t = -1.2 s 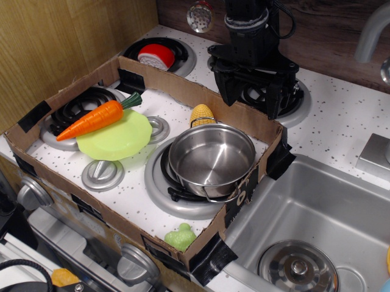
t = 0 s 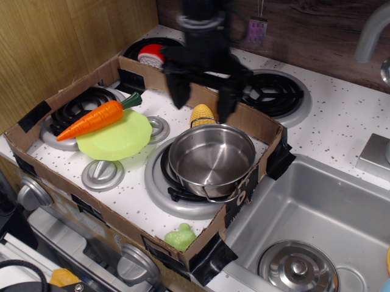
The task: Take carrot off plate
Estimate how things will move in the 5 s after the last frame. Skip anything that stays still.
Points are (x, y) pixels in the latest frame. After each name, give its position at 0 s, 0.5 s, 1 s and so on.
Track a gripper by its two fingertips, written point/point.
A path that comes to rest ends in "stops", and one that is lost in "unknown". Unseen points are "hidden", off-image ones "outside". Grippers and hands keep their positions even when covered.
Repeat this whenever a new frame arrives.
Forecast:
orange toy carrot: (99, 118) (99, 118) (99, 118) (99, 118) (100, 119) (99, 118) (91, 110) (92, 107) (115, 128) (119, 155) (122, 171)
black robot gripper: (179, 108)/(223, 122) (125, 103)/(163, 121) (100, 101)/(130, 119) (90, 105)/(117, 123) (92, 110)/(113, 126) (93, 113)/(109, 125) (84, 105)/(107, 117) (82, 104)/(112, 112) (99, 131)/(131, 127) (106, 162)/(132, 150) (109, 182)/(132, 166)

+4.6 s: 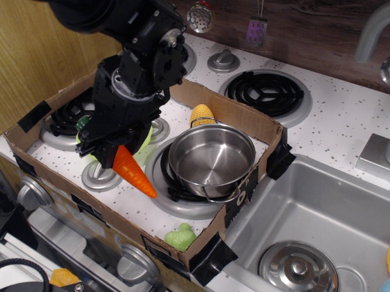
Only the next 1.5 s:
orange toy carrot: (120, 161) (122, 173) (122, 181) (123, 192)
black robot gripper: (107, 168)/(132, 155) (110, 186)/(133, 169) (112, 195)/(132, 175) (113, 205)/(132, 184)

